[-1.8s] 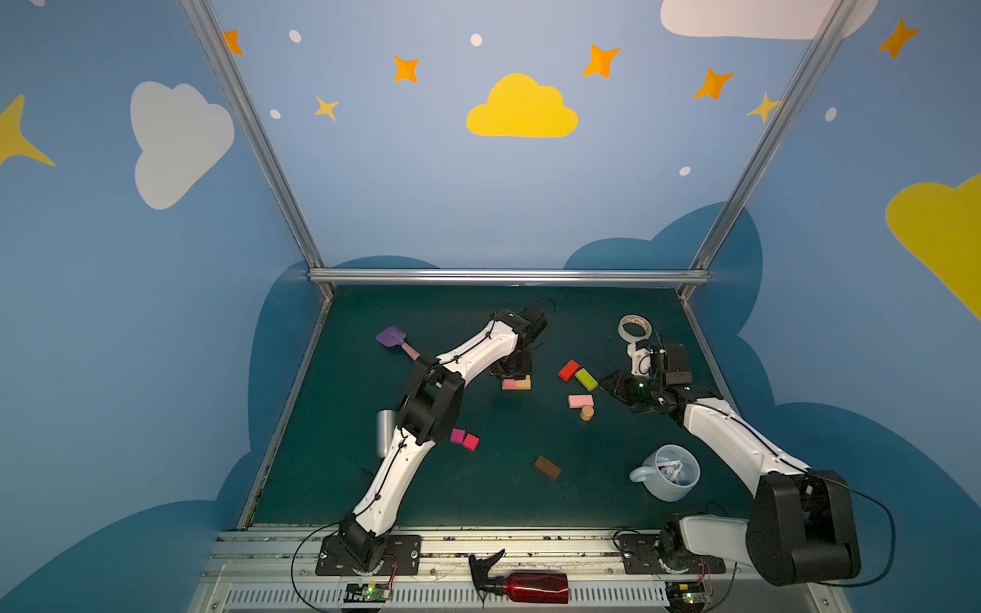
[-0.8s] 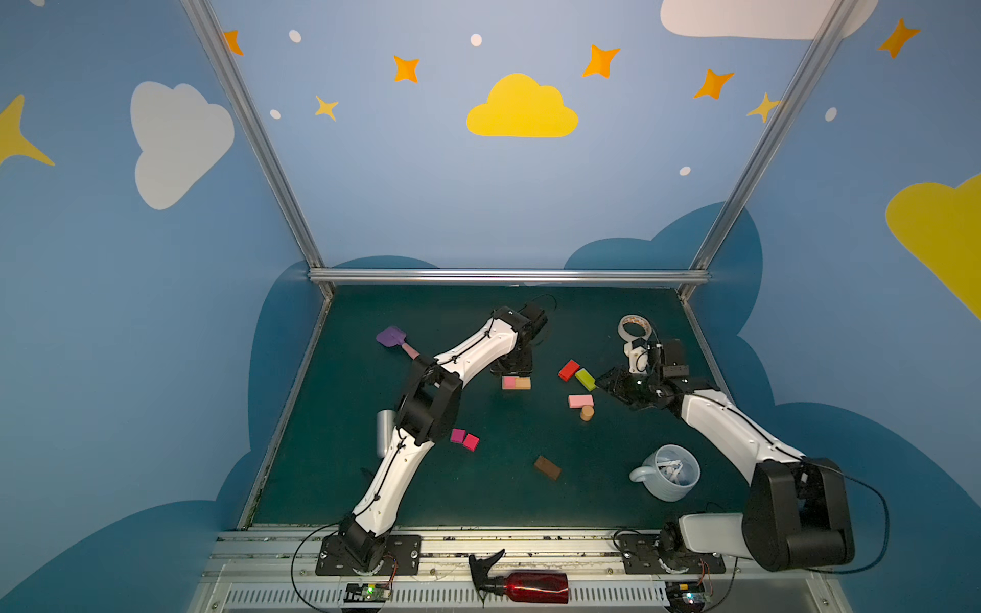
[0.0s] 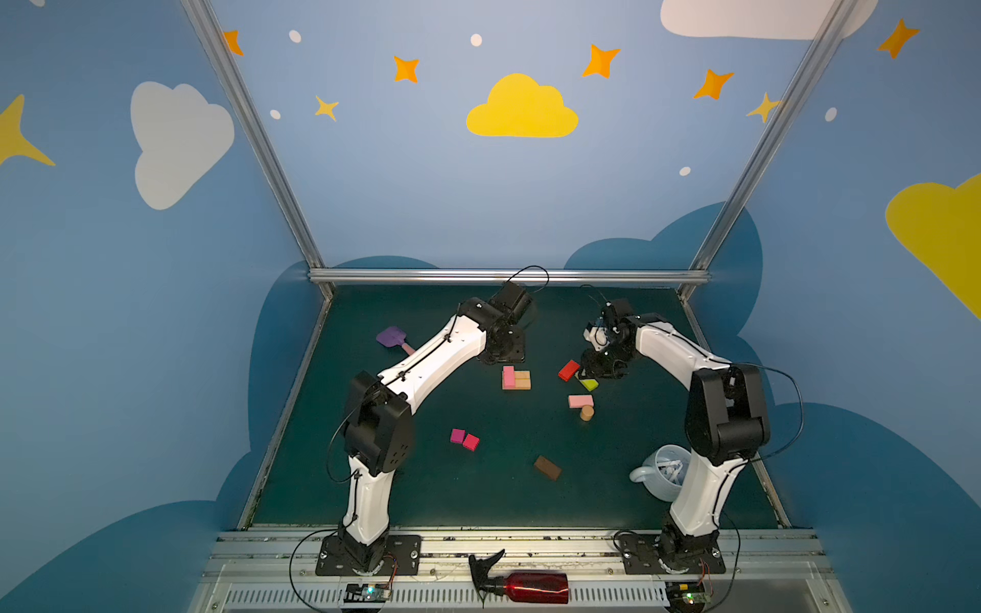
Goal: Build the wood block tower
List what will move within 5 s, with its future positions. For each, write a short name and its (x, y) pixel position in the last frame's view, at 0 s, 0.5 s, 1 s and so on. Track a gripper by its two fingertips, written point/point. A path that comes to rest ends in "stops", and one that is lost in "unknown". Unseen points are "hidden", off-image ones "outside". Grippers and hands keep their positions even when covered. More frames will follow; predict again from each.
lime green block: (586, 379) (586, 379) (586, 379) (586, 379) (586, 373) (560, 367) (537, 373) (531, 377) stops
left gripper: (489, 362)/(515, 362) (480, 366)/(506, 366) (475, 366)/(501, 366) (474, 366)/(500, 366) (468, 369)/(494, 369) (459, 374)/(485, 372) (453, 377)/(479, 372) stops
right gripper: (578, 372)/(604, 379) (578, 382)/(601, 379) (578, 382)/(599, 377) (579, 382)/(596, 377) (578, 374)/(595, 370) (552, 368)/(569, 365) (530, 374)/(545, 372) (523, 377)/(538, 375) stops

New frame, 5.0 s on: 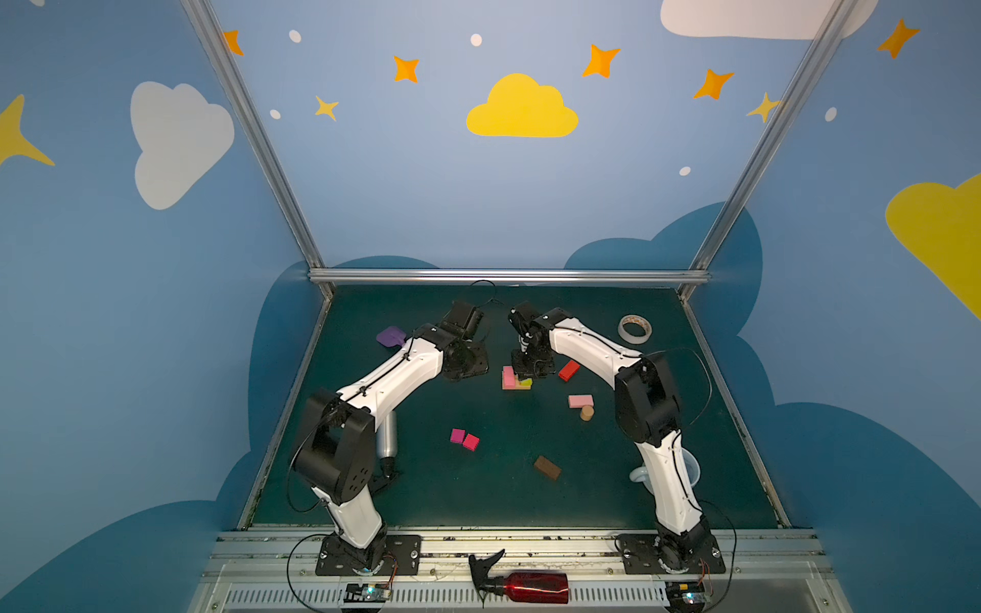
left gripper: (452, 379)/(478, 374) (452, 379)/(478, 374) (452, 379)/(478, 374) (453, 379)/(479, 374) (464, 379)/(488, 373) (477, 379)/(498, 371) (487, 378)/(504, 371) (492, 376)/(506, 371) stops

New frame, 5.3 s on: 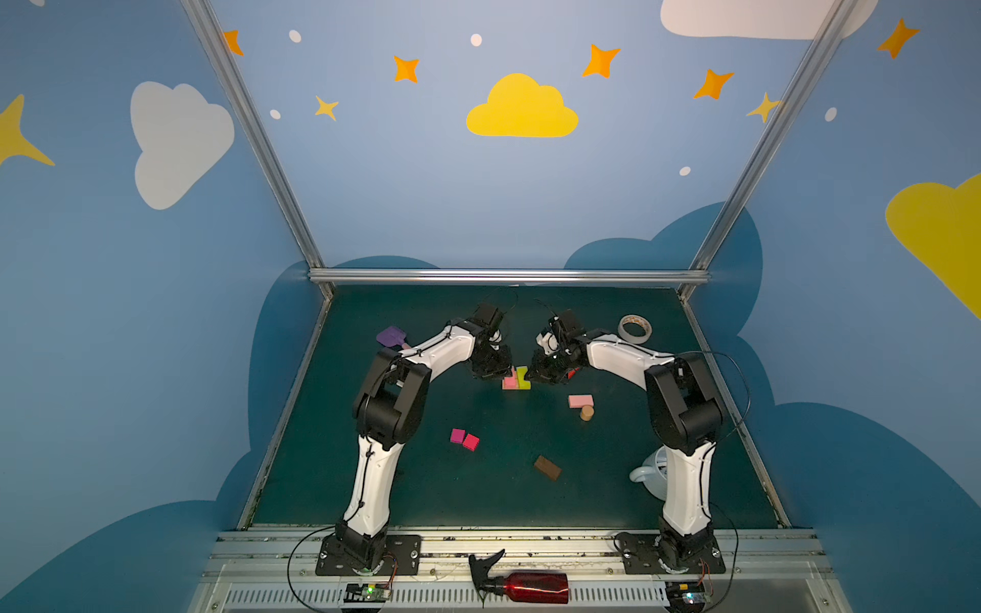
left gripper: (500, 377)/(510, 372) (500, 376)/(510, 372) (500, 376)/(510, 371) (500, 375)/(510, 371) (500, 375)/(511, 371) (501, 375)/(513, 370) (501, 374)/(513, 369) (501, 374)/(513, 369) (501, 374)/(513, 369) (487, 371)/(505, 367) (472, 369)/(497, 366)
right gripper: (526, 374)/(535, 380) (525, 374)/(534, 381) (525, 375)/(534, 381) (524, 375)/(533, 382) (524, 373)/(533, 379) (522, 372)/(532, 378) (521, 370)/(531, 377) (520, 369)/(530, 375) (520, 369)/(530, 375) (538, 375)/(556, 383) (561, 389)/(589, 397)

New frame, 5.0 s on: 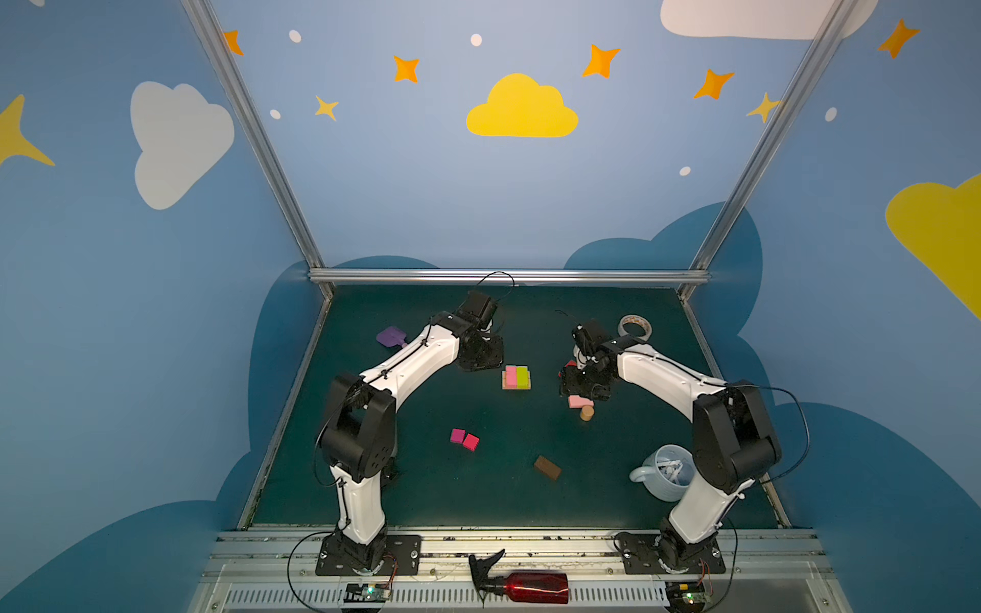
light pink block: (579, 402) (579, 402) (579, 402) (579, 402) (579, 402) (576, 397) (568, 385) (555, 374) (526, 369) (520, 368) (517, 369)
left gripper: (472, 369)/(497, 366) (469, 370)/(494, 367) (469, 371)/(494, 368) (471, 372)/(496, 369) (471, 372)/(496, 369) (468, 373)/(493, 369) (462, 373)/(486, 369) (453, 375)/(477, 370) (434, 379)/(458, 371) stops
right gripper: (561, 389)/(589, 397) (562, 396)/(593, 402) (564, 397)/(595, 402) (566, 398)/(596, 402) (566, 399)/(594, 402) (562, 395)/(590, 397) (554, 383)/(581, 385) (541, 373)/(569, 374) (513, 367)/(540, 367) (506, 366)/(533, 366) (504, 368)/(531, 368)

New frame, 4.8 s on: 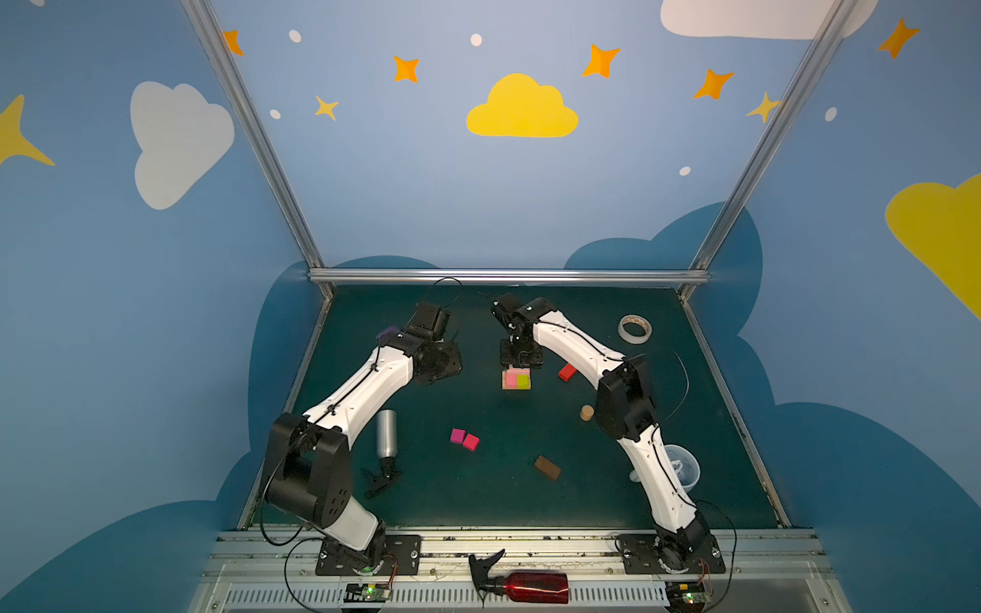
left gripper: (431, 382)/(455, 372) (431, 382)/(455, 373) (430, 383)/(455, 374) (430, 383)/(454, 374) (429, 383)/(454, 374) (429, 383)/(454, 374) (428, 383)/(453, 374) (443, 379)/(468, 371) (476, 371)/(501, 366) (509, 363)/(535, 360) (536, 363)/(562, 359)
right gripper: (504, 368)/(532, 368) (503, 368)/(530, 368) (503, 368)/(530, 368) (503, 368)/(530, 368) (502, 368)/(531, 368) (499, 368)/(534, 368) (497, 366)/(535, 366) (514, 363)/(548, 366) (552, 360)/(577, 368) (590, 357)/(606, 370) (618, 360)/(628, 376)

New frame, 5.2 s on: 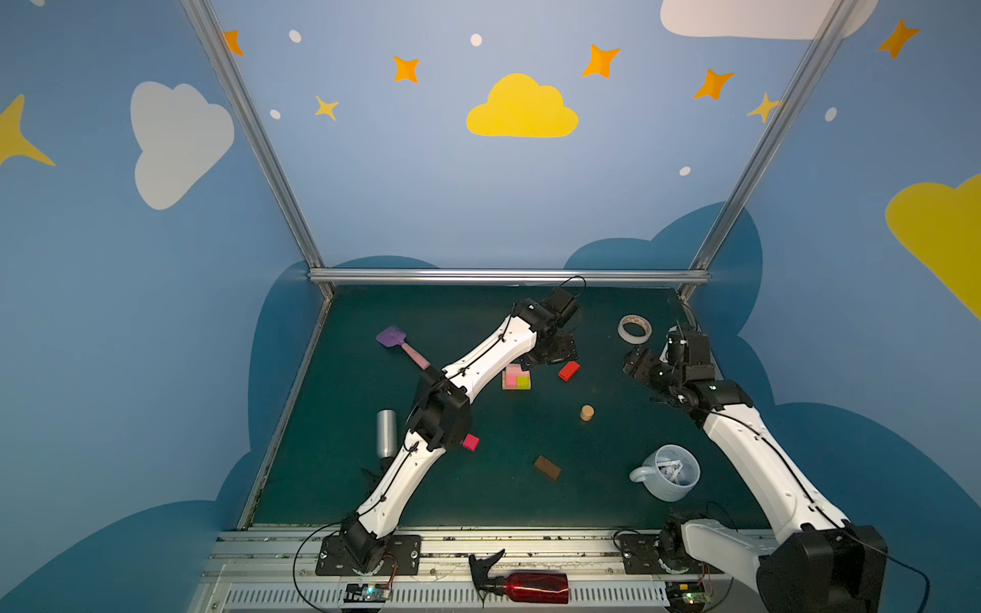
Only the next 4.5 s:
left gripper: (544, 365)/(570, 359) (553, 369)/(579, 361) (555, 368)/(581, 360) (554, 368)/(581, 360) (552, 368)/(578, 361) (550, 371)/(576, 364) (551, 375)/(577, 367) (552, 378)/(578, 370) stops
right gripper: (625, 362)/(635, 379) (615, 364)/(627, 378) (596, 352)/(610, 364) (586, 349)/(595, 361) (580, 358)/(588, 369) (576, 368)/(584, 377) (578, 373)/(588, 382) (593, 368)/(603, 379) stops

